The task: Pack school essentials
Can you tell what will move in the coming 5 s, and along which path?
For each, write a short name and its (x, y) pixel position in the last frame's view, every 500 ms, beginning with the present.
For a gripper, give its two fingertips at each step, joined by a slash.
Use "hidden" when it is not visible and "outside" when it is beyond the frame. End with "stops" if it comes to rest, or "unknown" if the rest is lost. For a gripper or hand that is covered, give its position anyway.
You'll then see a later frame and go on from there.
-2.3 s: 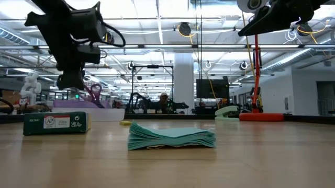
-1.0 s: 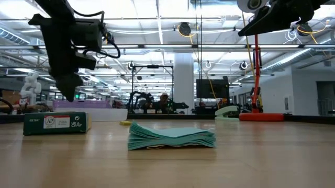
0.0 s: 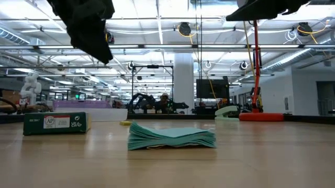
robot's left gripper: (109, 63)/(113, 60) (116, 67)/(119, 65) (124, 91)/(123, 94) (128, 105)/(131, 108) (128, 111)/(133, 115) (125, 120)/(131, 125) (125, 122)/(130, 124) (128, 120)/(131, 122) (124, 107)/(135, 104) (121, 107)/(139, 101) (119, 107)/(138, 109)
robot's right gripper: (234, 18)/(228, 19) (217, 33)/(212, 33) (215, 53)/(210, 51) (216, 55)/(211, 54) (216, 54)/(211, 53) stops

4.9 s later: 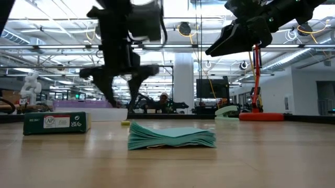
small yellow eraser: (126, 123) (126, 123) (126, 123) (129, 123) (127, 123) (126, 122) (123, 116) (121, 95) (119, 79) (115, 79) (115, 93)
robot's left gripper: (114, 106)/(133, 107) (116, 114)/(135, 117) (117, 122)/(136, 123) (124, 124)/(134, 125) (121, 122)/(129, 124) (122, 122)/(130, 123) (121, 117)/(128, 119) (118, 89)/(125, 90) (115, 70)/(120, 70) (112, 76)/(116, 77) (109, 93)/(111, 94)
robot's right gripper: (214, 54)/(209, 53) (215, 55)/(210, 54) (214, 55)/(208, 51) (213, 56)/(208, 51) (217, 61)/(211, 57) stops

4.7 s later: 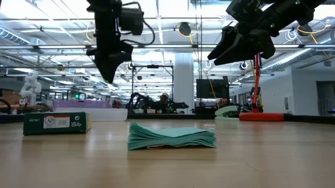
small yellow eraser: (113, 84) (115, 98) (113, 104) hidden hidden hidden hidden hidden hidden hidden hidden
robot's left gripper: (107, 83)/(111, 84) (113, 96)/(115, 98) (110, 101)/(112, 103) (110, 99)/(115, 104) (135, 80)/(140, 82) (161, 57)/(164, 54) (165, 67)/(168, 63) (164, 88)/(167, 84) (165, 86)/(168, 84) (163, 85)/(166, 83) (167, 89)/(170, 87)
robot's right gripper: (217, 62)/(212, 57) (217, 62)/(211, 57) (217, 62)/(211, 57) (217, 62)/(211, 57) (220, 63)/(215, 61) (250, 35)/(232, 46) (305, 54)/(263, 61) (286, 88)/(250, 76) (261, 71)/(232, 57) (274, 76)/(239, 56) (286, 80)/(240, 48)

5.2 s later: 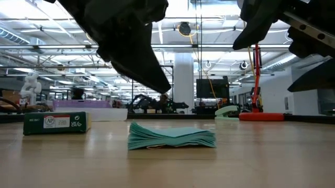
teal sticky note pad: (172, 138) (172, 138) (172, 138) (172, 138) (172, 138) (174, 137) (178, 137) (178, 137) (178, 136) (180, 136) (181, 135)
robot's left gripper: (166, 91)/(169, 89) (159, 99)/(161, 97) (149, 98)/(150, 93) (139, 110)/(140, 109) (137, 114)/(137, 114) (143, 140)/(143, 140) (140, 147)/(140, 147) (139, 148)/(139, 148) (142, 147)/(142, 148) stops
robot's right gripper: (290, 79)/(240, 45) (277, 86)/(231, 54) (238, 58)/(200, 24) (246, 123)/(202, 81) (238, 134)/(195, 94) (239, 135)/(196, 96) (239, 134)/(196, 95) (225, 110)/(185, 82) (212, 132)/(180, 102) (211, 138)/(184, 106) (223, 143)/(194, 109)

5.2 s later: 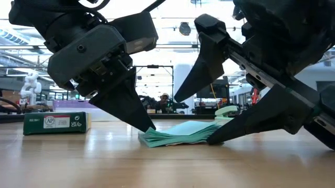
robot's right gripper: (230, 149)/(199, 115) (233, 150)/(205, 116) (240, 128)/(209, 96) (218, 132)/(194, 102) (217, 130)/(196, 98) (227, 133)/(205, 105) (236, 143)/(205, 112) (235, 146)/(204, 113) (227, 144)/(200, 113) (223, 144)/(198, 115) (236, 155)/(210, 126)

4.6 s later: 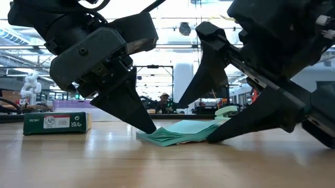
teal sticky note pad: (181, 133) (181, 133) (181, 131) (181, 129) (181, 127) (195, 107) (194, 75) (194, 75) (193, 80) (191, 82) (188, 85)
robot's left gripper: (144, 145)/(144, 145) (144, 145)/(144, 145) (146, 144)/(146, 144) (148, 142)/(148, 143) (152, 119)/(153, 121) (165, 54)/(175, 57) (181, 61)/(196, 66) (191, 66)/(193, 66) (188, 74)/(188, 74) (191, 72)/(191, 72) (188, 75)/(189, 75)
robot's right gripper: (225, 145)/(200, 116) (237, 156)/(210, 126) (235, 153)/(215, 132) (232, 151)/(222, 142) (227, 143)/(226, 142) (215, 95)/(214, 94) (211, 60)/(210, 59) (210, 59)/(208, 58) (218, 51)/(209, 44) (208, 74)/(204, 64) (212, 74)/(209, 70)

